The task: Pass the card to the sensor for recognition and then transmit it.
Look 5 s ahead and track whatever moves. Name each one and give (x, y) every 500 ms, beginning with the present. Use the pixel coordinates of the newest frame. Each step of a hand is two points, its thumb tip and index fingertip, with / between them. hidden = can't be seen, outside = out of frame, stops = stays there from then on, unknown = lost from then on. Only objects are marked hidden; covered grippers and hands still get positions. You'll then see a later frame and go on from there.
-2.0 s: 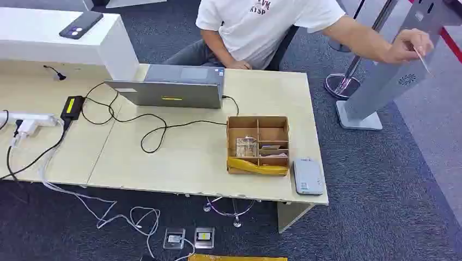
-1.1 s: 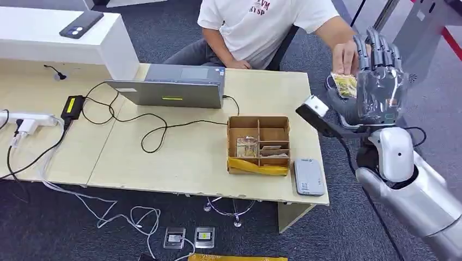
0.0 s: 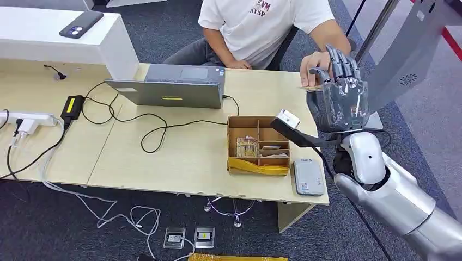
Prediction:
yellow printed card: (312, 88) (313, 98) (311, 106) (315, 125) hidden (328, 167) hidden hidden hidden hidden hidden
brown printed card: (271, 147) (271, 147) (271, 147) (271, 147) (271, 147) (271, 147) (275, 153) stops
robot hand: (311, 92)/(314, 71) (316, 98)/(310, 89) (314, 107)/(308, 100) (317, 130)/(312, 125) (323, 147)/(319, 143) (329, 163)/(329, 157) (326, 175)/(324, 171) (320, 183)/(316, 178) (316, 183)/(312, 178) (317, 181)/(313, 176) (314, 183)/(310, 179)
human hand on the left: (250, 66)/(247, 71) (250, 64)/(247, 69) (247, 56)/(247, 63) (243, 67)/(248, 72) (256, 122)/(258, 130) (265, 141)/(270, 150) (268, 148)/(275, 156) (272, 137)/(278, 145) (275, 70)/(282, 76) (241, 45)/(242, 53) (243, 45)/(244, 54)
human hand on the right: (312, 84)/(305, 85) (304, 88)/(297, 91) (305, 107)/(300, 111) (299, 108)/(295, 114) (307, 133)/(309, 139) (292, 120)/(296, 124) (286, 114)/(291, 120) (284, 114)/(290, 120) (283, 114)/(289, 121) (280, 113)/(285, 120) (272, 112)/(276, 116)

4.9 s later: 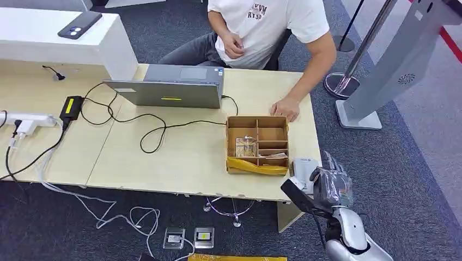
yellow printed card: hidden (305, 188) (304, 190) hidden (333, 138) (338, 76) (308, 75) (300, 82) (272, 67) (220, 55) (220, 58)
robot hand: (315, 182)/(311, 178) (309, 187)/(305, 182) (308, 187)/(304, 183) (316, 178)/(314, 173) (336, 138)/(337, 130) (337, 79)/(338, 68) (310, 76)/(310, 64) (302, 88)/(309, 68) (295, 92)/(316, 46) (293, 105)/(302, 48) (279, 130)/(278, 73)
human hand on the left: (241, 44)/(243, 53) (248, 49)/(250, 57) (246, 48)/(248, 57) (243, 50)/(245, 60) (237, 59)/(238, 67) (234, 60)/(233, 67) (234, 60)/(233, 67) (232, 60)/(231, 67) (228, 58)/(225, 66) (215, 57)/(212, 65) (206, 56)/(209, 63)
human hand on the right: (272, 112)/(276, 116) (272, 112)/(276, 116) (272, 112)/(276, 116) (280, 111)/(284, 116) (316, 109)/(319, 114) (322, 93)/(325, 96) (302, 76)/(298, 75) (298, 79)/(295, 83) (274, 69)/(268, 72) (222, 58)/(216, 63) (224, 60)/(220, 66)

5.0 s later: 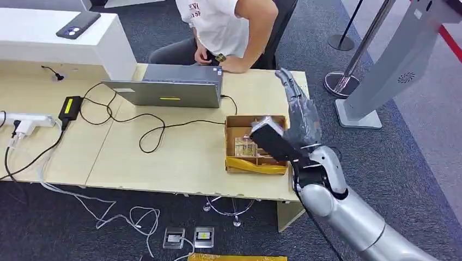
yellow printed card: (220, 58) (219, 58) (228, 68) (237, 79) (246, 90) stops
robot hand: (279, 130)/(278, 73) (254, 167)/(258, 120) (260, 171)/(263, 127) (266, 175)/(268, 133) (272, 180)/(274, 140) (273, 178)/(276, 140) (269, 175)/(271, 135) (266, 171)/(269, 134) (268, 162)/(269, 144) (269, 159)/(270, 146) (270, 158)/(270, 147)
human hand on the left: (206, 56)/(209, 63) (211, 60)/(207, 66) (222, 61)/(218, 67) (232, 63)/(229, 68) (243, 64)/(240, 69) stops
human hand on the right: (224, 60)/(220, 66) (225, 58)/(221, 64) (239, 64)/(237, 69) (253, 69)/(253, 75) (267, 75)/(269, 80) (267, 75)/(268, 80) (267, 75)/(268, 80) (266, 75)/(268, 80) (266, 75)/(268, 80) (272, 73)/(274, 79) (279, 71)/(281, 77)

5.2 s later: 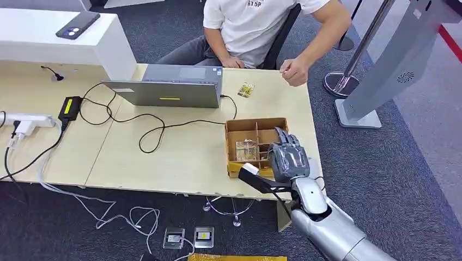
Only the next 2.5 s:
brown printed card: (269, 156) (279, 131) (289, 100) (281, 95) (273, 89) (266, 85)
robot hand: (271, 157)/(271, 148) (283, 132)/(282, 120) (295, 101)/(292, 92) (290, 98)/(292, 75) (286, 96)/(293, 59) (283, 94)/(294, 46)
human hand on the right: (282, 70)/(284, 76) (285, 74)/(289, 80) (288, 75)/(299, 80) (283, 78)/(289, 84) (279, 81)/(280, 87) (275, 84)/(272, 90)

